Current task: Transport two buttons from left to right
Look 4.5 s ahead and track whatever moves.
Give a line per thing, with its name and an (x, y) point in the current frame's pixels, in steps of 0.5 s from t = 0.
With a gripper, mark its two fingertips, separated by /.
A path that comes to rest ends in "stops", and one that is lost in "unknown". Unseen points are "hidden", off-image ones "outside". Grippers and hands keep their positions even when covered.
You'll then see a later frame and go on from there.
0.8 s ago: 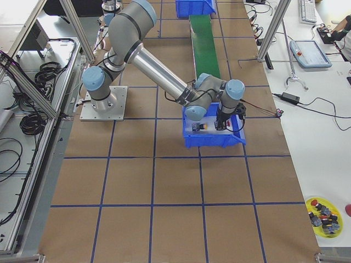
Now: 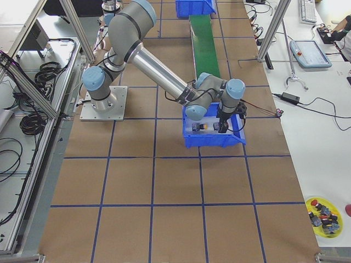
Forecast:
robot's right gripper: (221, 117)/(223, 131) (228, 98)/(230, 112) (223, 58)/(222, 71) (206, 28)/(207, 38) (192, 29)/(193, 39) (188, 32)/(188, 43) stops

